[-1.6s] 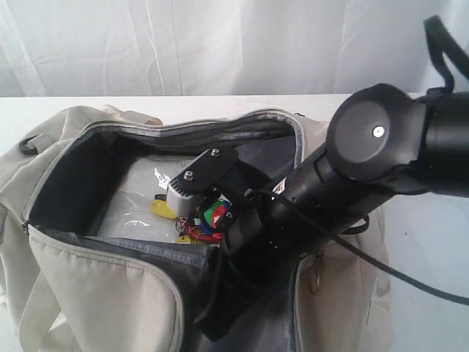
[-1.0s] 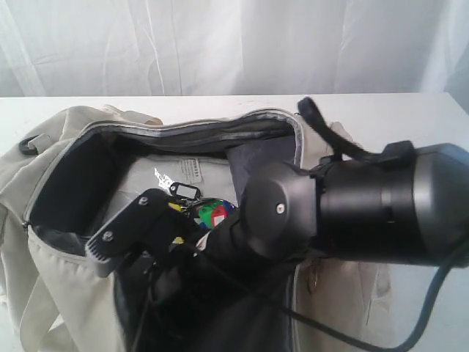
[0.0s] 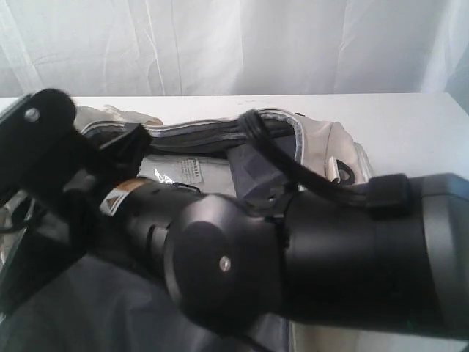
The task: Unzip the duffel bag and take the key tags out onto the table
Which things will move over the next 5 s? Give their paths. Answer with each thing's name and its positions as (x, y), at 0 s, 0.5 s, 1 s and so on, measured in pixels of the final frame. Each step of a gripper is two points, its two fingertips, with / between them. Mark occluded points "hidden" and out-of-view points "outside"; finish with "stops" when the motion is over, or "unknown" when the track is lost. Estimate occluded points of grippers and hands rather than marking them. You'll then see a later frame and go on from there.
beige duffel bag: (192, 232) (192, 232) (192, 232) (192, 232) (192, 232) (192, 232) (192, 232) (192, 232) (191, 232) (181, 231) (162, 228)
ring of colourful key tags: (199, 216) (201, 216) (202, 217) (205, 219) (205, 217) (211, 166) (239, 59) hidden (448, 214) (412, 253) (381, 229)
robot's right gripper: (18, 201)/(39, 179) (116, 212)/(152, 181) (145, 205)/(183, 178) (178, 239)/(212, 207) (187, 231)/(205, 214) (181, 152)/(196, 141) outside outside (427, 187)/(448, 182) (359, 246)/(376, 242) (277, 216)/(291, 214)

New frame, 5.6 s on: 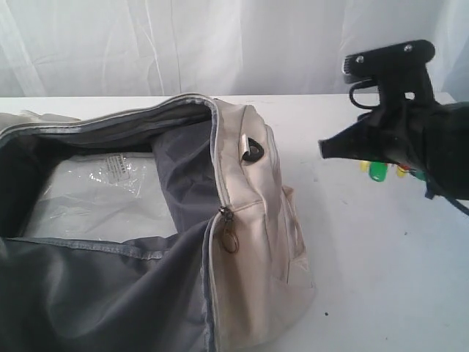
ring of colourful key tags: (396, 163) (378, 243) (355, 242) (350, 239) stops
robot's right gripper: (359, 133)/(376, 129) (338, 224)/(351, 218) (314, 206)/(352, 195) (323, 129)/(366, 122) outside outside outside stops

